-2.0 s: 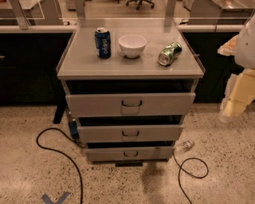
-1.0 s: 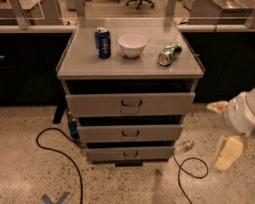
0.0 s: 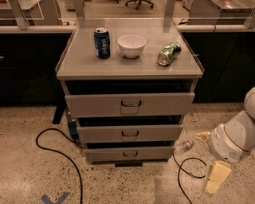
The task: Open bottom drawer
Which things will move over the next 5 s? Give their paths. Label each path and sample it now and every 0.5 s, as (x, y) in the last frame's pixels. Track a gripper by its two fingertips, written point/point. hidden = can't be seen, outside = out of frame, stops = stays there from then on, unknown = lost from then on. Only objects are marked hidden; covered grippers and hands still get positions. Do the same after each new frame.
white robot gripper with yellow fingers: (196, 136)/(208, 194) (171, 163)/(183, 202) (156, 177)/(162, 202) (152, 178)/(151, 202) (159, 174)/(155, 202) (165, 169)/(160, 202) (168, 165)/(160, 202) (166, 165)/(160, 202) (161, 166)/(161, 200) (162, 160)/(161, 194) (164, 169)/(160, 199)

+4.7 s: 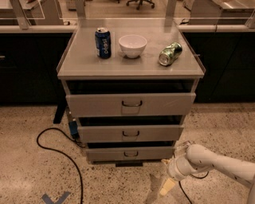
white robot gripper with yellow fingers: (162, 160)/(161, 194) (165, 173)/(160, 202) (166, 176)/(158, 202) (165, 176)/(156, 202) (158, 163)/(151, 194) (153, 155)/(148, 188) (151, 151)/(145, 183) (150, 149)/(143, 180) (150, 148)/(142, 178) (151, 145)/(141, 176) (151, 144)/(141, 174)

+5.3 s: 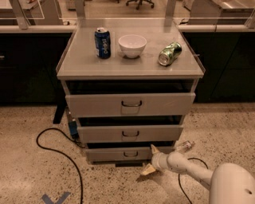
white robot gripper with yellow fingers: (151, 144)/(141, 174) (151, 143)/(141, 172) (150, 143)/(141, 170) (150, 142)/(141, 168) (150, 142)/(140, 168) (151, 142)/(140, 167) (151, 143)/(141, 165) (150, 145)/(142, 158) (149, 146)/(143, 156) (149, 147)/(143, 157) (149, 149)/(145, 159)

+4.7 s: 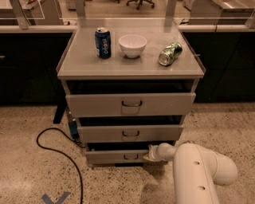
gray drawer with black handle: (130, 154) (130, 156) (130, 158) (130, 160) (130, 161) (130, 162) (130, 163) (130, 163) (130, 164) (130, 165) (131, 166)
white robot gripper with yellow fingers: (149, 147)/(143, 157) (149, 151)/(146, 159) (149, 154)/(147, 163) (150, 156)/(148, 165) (150, 159)/(148, 168) (151, 160)/(149, 169) (151, 161)/(149, 170) (152, 162)/(149, 172) (152, 163)/(150, 172) (152, 165)/(150, 175) (153, 168)/(150, 177)

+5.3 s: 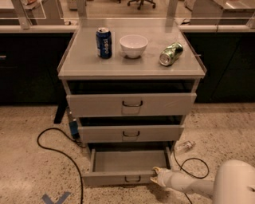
gray drawer with black handle: (131, 167) (131, 168) (131, 169) (131, 169) (131, 170) (131, 170) (131, 171) (131, 171) stops
white robot gripper with yellow fingers: (153, 169)/(150, 178) (153, 170)/(151, 180) (153, 171)/(151, 181) (154, 173)/(151, 183) (154, 175)/(151, 184) (154, 175)/(151, 185) (154, 176)/(151, 185) (154, 177)/(151, 186) (154, 178)/(152, 187) (154, 179)/(152, 188) (154, 180)/(152, 189)

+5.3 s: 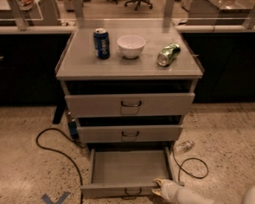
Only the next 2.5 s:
white robot gripper with yellow fingers: (154, 180)/(152, 190) (154, 181)/(152, 191) (155, 181)/(153, 191) (155, 180)/(153, 191) (158, 174)/(153, 197) (161, 169)/(153, 202)

